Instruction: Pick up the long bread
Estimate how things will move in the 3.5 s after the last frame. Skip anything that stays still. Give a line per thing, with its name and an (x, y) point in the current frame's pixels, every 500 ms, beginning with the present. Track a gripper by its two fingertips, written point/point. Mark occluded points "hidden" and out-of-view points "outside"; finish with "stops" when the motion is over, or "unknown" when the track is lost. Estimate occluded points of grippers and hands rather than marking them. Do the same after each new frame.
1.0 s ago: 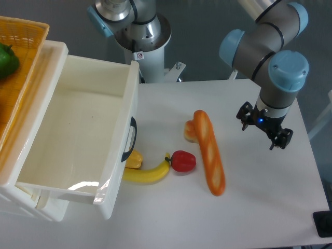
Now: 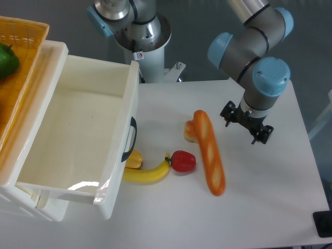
long baguette bread: (210, 152) (210, 152) (210, 152) (210, 152) (210, 152) (210, 152) (219, 153) (226, 154)
gripper: (252, 141)/(229, 125) (245, 135)/(219, 123) (241, 134)/(215, 129) (237, 137)/(211, 136) (228, 148)/(203, 149) (217, 150)/(204, 150) (218, 152)/(217, 152) (233, 150)/(232, 150)

